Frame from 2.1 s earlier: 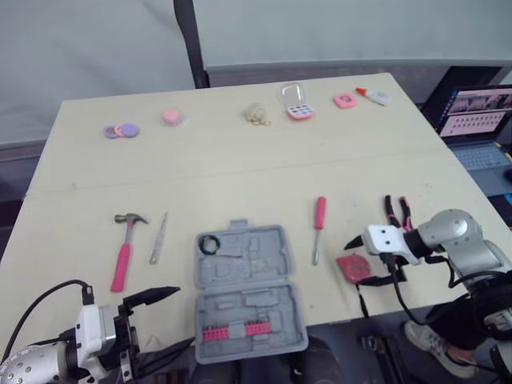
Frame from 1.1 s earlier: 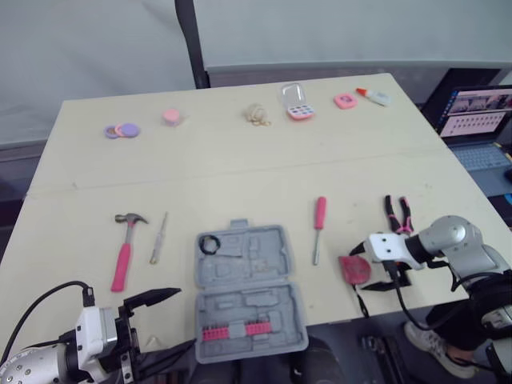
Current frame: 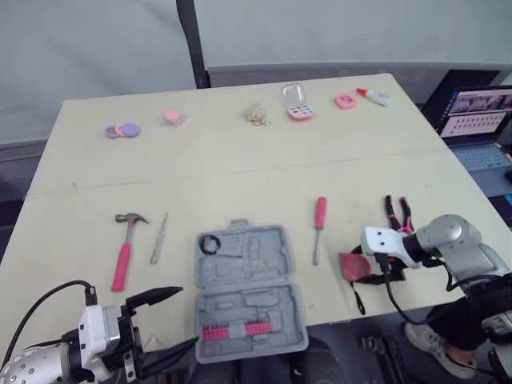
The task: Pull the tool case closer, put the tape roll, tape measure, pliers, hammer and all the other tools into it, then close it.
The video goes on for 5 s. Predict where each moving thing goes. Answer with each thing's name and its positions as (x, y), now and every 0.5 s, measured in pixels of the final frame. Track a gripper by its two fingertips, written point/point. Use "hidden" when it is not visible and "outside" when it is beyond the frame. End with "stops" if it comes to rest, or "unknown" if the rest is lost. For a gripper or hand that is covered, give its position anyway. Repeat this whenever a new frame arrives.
pink tape measure: (354, 266) (356, 263) (343, 243) (312, 232) (282, 232) (269, 235) (263, 238) stops
pink and black pliers: (399, 224) (399, 224) (399, 224) hidden hidden (390, 219) stops
left gripper: (184, 288)/(200, 337) (184, 283)/(199, 331) (163, 276)/(177, 323) (153, 273)/(165, 319) (156, 273)/(166, 317) (155, 277)/(166, 321) (160, 279)/(170, 322) (162, 281)/(173, 324) (164, 279)/(175, 323) (166, 276)/(177, 320) (168, 277)/(178, 320)
right gripper: (350, 254)/(354, 281) (352, 250)/(355, 277) (340, 231)/(341, 258) (311, 221)/(311, 247) (281, 222)/(282, 245) (267, 226)/(268, 249) (263, 226)/(264, 250) (262, 222)/(264, 246) (263, 218)/(266, 240) (266, 221)/(266, 238) (265, 224)/(264, 241)

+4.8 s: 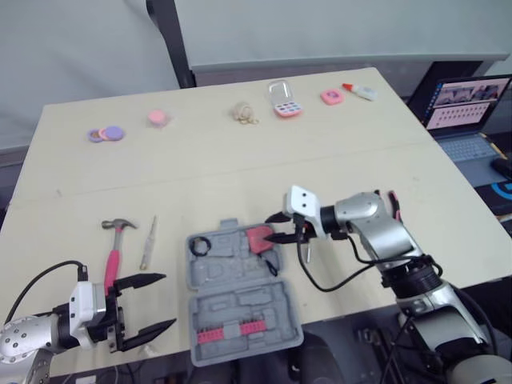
pink and black pliers: (390, 219) (390, 219) (389, 219) (388, 220) (388, 221) (389, 222) (390, 222) (392, 223) (395, 224) (398, 226) (399, 226)
left gripper: (167, 275)/(178, 318) (168, 279)/(178, 323) (167, 282)/(178, 326) (167, 282)/(177, 327) (167, 283)/(177, 328) (165, 275)/(178, 317) (162, 261)/(179, 299) (156, 263)/(176, 298) (148, 276)/(170, 309) (141, 288)/(164, 320) (137, 294)/(161, 325)
right gripper: (265, 222)/(263, 238) (266, 227)/(264, 244) (262, 228)/(260, 245) (262, 229)/(260, 245) (262, 229)/(261, 245) (273, 228)/(270, 245) (291, 226)/(286, 244) (311, 238)/(305, 256) (333, 259)/(326, 276) (355, 280)/(347, 297) (364, 288)/(355, 304)

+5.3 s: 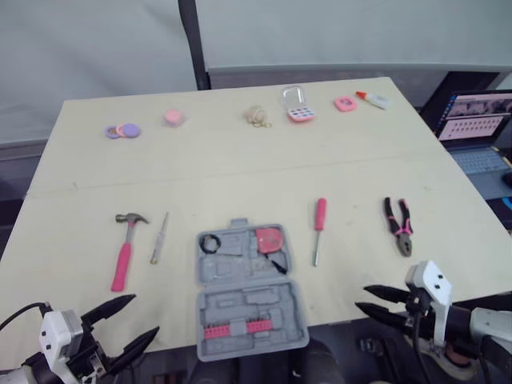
pink and black pliers: (399, 226) (399, 226) (399, 226) (399, 226) (397, 225) (395, 224) (394, 223) (393, 223) (361, 211) (305, 226) (268, 247)
left gripper: (136, 294)/(160, 326) (155, 275)/(173, 313) (191, 254)/(201, 301) (202, 254)/(212, 300) (201, 258)/(212, 303) (200, 261)/(212, 307) (200, 262)/(213, 308) (199, 259)/(212, 304) (184, 253)/(198, 295) (160, 265)/(176, 305) (140, 278)/(156, 319)
right gripper: (363, 288)/(354, 303) (373, 277)/(360, 292) (410, 257)/(379, 271) (415, 236)/(397, 236) (408, 234)/(389, 236) (401, 232)/(382, 236) (402, 231)/(385, 235) (402, 232)/(389, 236) (375, 220)/(365, 227) (328, 229)/(320, 239) (292, 246)/(286, 256)

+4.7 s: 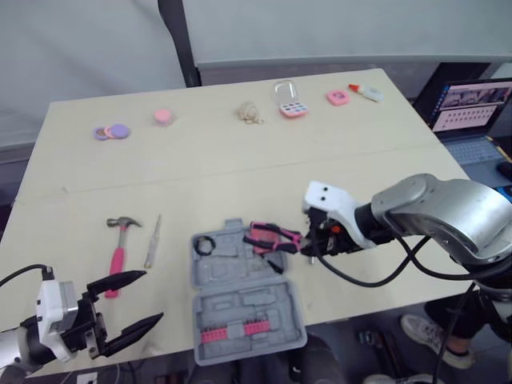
pink tape measure: (264, 239) hidden hidden hidden hidden hidden hidden hidden hidden (254, 240) (254, 244)
pink and black pliers: (282, 240) (258, 252) (235, 265) (230, 267) (224, 269) (223, 270) stops
grey tool case: (245, 290) (243, 291) (241, 292) (239, 293) (237, 293) (237, 294) stops
left gripper: (147, 272)/(164, 313) (134, 282)/(151, 323) (122, 292)/(138, 333) (123, 294)/(139, 334) (124, 295)/(141, 335) (127, 295)/(144, 335) (129, 292)/(146, 332) stops
right gripper: (308, 241)/(301, 251) (282, 249)/(277, 259) (255, 258)/(253, 266) (249, 259)/(247, 268) (243, 260)/(241, 269) (240, 258)/(239, 274) (236, 255)/(236, 268) (230, 257)/(231, 265) (226, 260)/(226, 268) (224, 262)/(224, 270) (218, 265)/(218, 270)

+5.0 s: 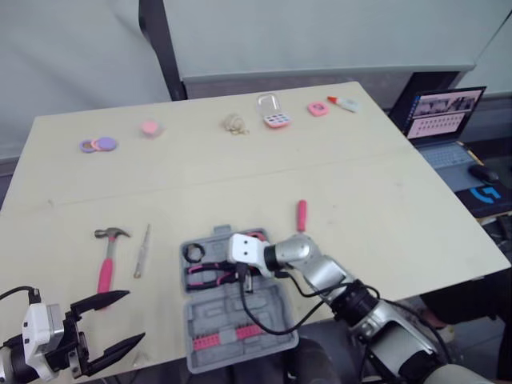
left gripper: (130, 291)/(146, 332) (134, 291)/(150, 331) (138, 290)/(153, 330) (140, 290)/(155, 330) (141, 291)/(156, 331) (143, 290)/(158, 330) (144, 289)/(159, 330) (144, 290)/(159, 330) stops
right gripper: (218, 265)/(218, 270) (219, 268)/(219, 274) (221, 272)/(220, 278) (222, 275)/(222, 281) (221, 276)/(220, 281) (220, 274)/(220, 280) (220, 274)/(220, 279) (218, 274)/(218, 280) (218, 276)/(218, 282) stops

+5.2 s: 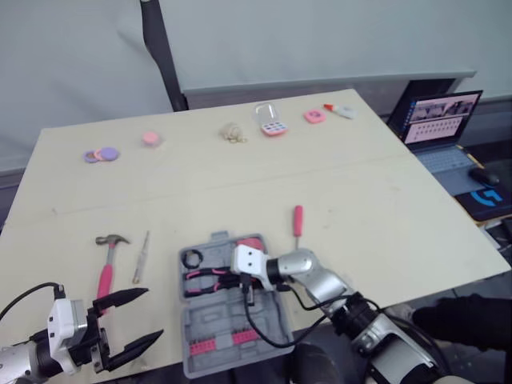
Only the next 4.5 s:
pink tape measure: (250, 249) (252, 247) (255, 245) (256, 244) (257, 244) (258, 243) (258, 242) (259, 241) (262, 237) (264, 234)
pink and black pliers: (219, 281) (220, 279) (222, 275) (223, 274) (225, 273) (226, 272) (226, 270) (227, 269) (232, 264) (234, 262)
grey tool case: (233, 302) (234, 303) (236, 298) (237, 298) (238, 296) (239, 295) (239, 293) (240, 292) (244, 288) (246, 285)
left gripper: (149, 289)/(164, 330) (153, 274)/(169, 310) (138, 283)/(157, 316) (141, 299)/(155, 322) (154, 299)/(161, 311) (167, 299)/(167, 302) (179, 295)/(180, 297) (192, 291)/(193, 293) (199, 286)/(199, 288) (203, 282)/(203, 285)
right gripper: (218, 278)/(218, 283) (250, 251)/(250, 254) (323, 282)/(323, 285) (333, 290)/(333, 293) (327, 284)/(327, 287) (318, 279)/(318, 282) (302, 277)/(302, 280) (286, 276)/(286, 278) (284, 271)/(284, 273) (282, 268)/(282, 270)

